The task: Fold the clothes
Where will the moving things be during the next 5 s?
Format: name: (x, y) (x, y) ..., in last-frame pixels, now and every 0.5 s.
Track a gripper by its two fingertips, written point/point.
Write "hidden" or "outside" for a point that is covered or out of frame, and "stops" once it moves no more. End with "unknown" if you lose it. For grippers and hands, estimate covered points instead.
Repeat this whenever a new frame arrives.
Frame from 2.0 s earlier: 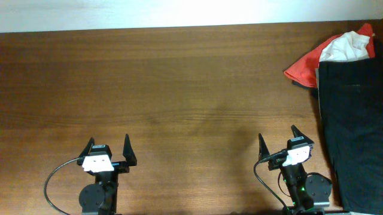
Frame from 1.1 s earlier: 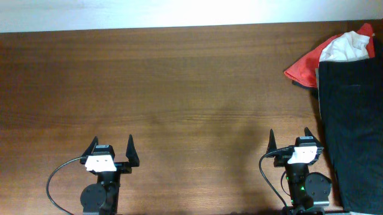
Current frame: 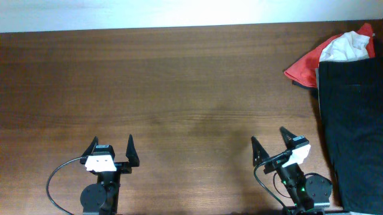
black shorts: (355, 135) (355, 135) (355, 135) (355, 135) (355, 135) (355, 135) (355, 135) (355, 135) (356, 134) (356, 123) (335, 103)
right gripper: (253, 137)/(281, 127) (263, 133)/(293, 118) (299, 74)/(336, 72) (319, 52)/(345, 51) (316, 70)/(336, 70) (315, 78)/(330, 78) (318, 79)/(329, 79) (320, 79)/(326, 79) (322, 76)/(326, 76) (326, 65)/(329, 65) (304, 53)/(308, 53)

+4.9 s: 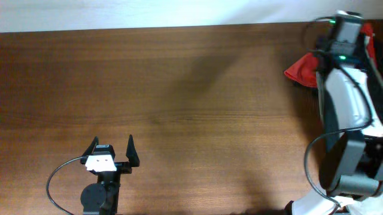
black shorts: (354, 105) (259, 99) (178, 109) stops
left gripper: (96, 136)/(130, 134) (96, 136)/(130, 134) (96, 136)/(130, 134) (96, 136)/(130, 134) (96, 136)/(130, 134) (97, 136)/(131, 134) (99, 134)/(134, 134) (93, 118)/(129, 125) (95, 82)/(106, 92) (99, 83)/(105, 95) (93, 95)/(101, 109)
right gripper: (329, 51)/(333, 51) (205, 60)/(208, 60) (141, 91)/(147, 96) (200, 66)/(216, 66) (244, 72)/(262, 72) (280, 73)/(298, 74) (302, 76)/(320, 80) stops

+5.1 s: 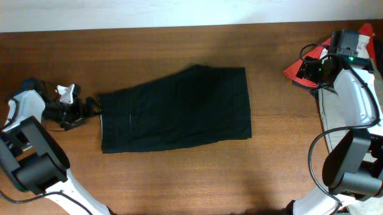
black shorts: (179, 110) (179, 111) (179, 111) (174, 111) (138, 97) (151, 94) (162, 94) (169, 93) stops
left gripper: (91, 98)/(101, 112) (98, 107)/(104, 117) (105, 115)/(108, 121) (103, 121)/(104, 124) (75, 86)/(76, 90) (119, 72)/(120, 75) (148, 75)/(149, 77) (168, 80)/(170, 82) (177, 83)/(187, 85) (179, 86)/(192, 89) (197, 100)/(207, 104)

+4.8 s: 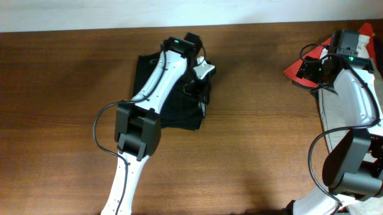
left gripper: (196, 99)/(207, 103) (198, 101)/(206, 104) (200, 102)/(205, 104) (201, 102)/(205, 104) (205, 108)/(211, 111) (205, 96)/(213, 101) (200, 98)/(209, 99) (202, 107)/(211, 108) (178, 73)/(178, 83) (150, 66)/(149, 77) (145, 81)/(146, 87)

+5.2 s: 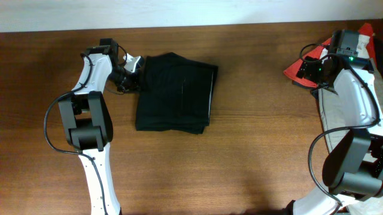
black shorts: (176, 94) (147, 76) (108, 70) (68, 64) (61, 60) (61, 57) stops
left gripper: (145, 85)/(146, 88) (116, 76)/(117, 80) (86, 82)/(86, 86) (56, 88)/(55, 92) (52, 87)/(51, 90) (54, 83)/(53, 87) (56, 80)/(55, 84) stops

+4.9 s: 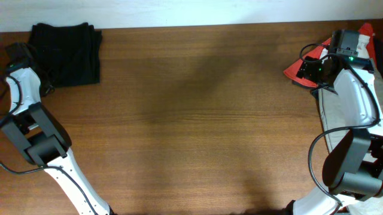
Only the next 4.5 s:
left gripper: (54, 79)/(53, 84) (57, 76)/(55, 81) (51, 74)/(50, 80) (49, 51)/(40, 66) (32, 13)/(56, 29) (69, 43)/(91, 63) (138, 112)/(148, 130) (134, 126)/(150, 138) (131, 140)/(151, 146) (110, 138)/(140, 140)

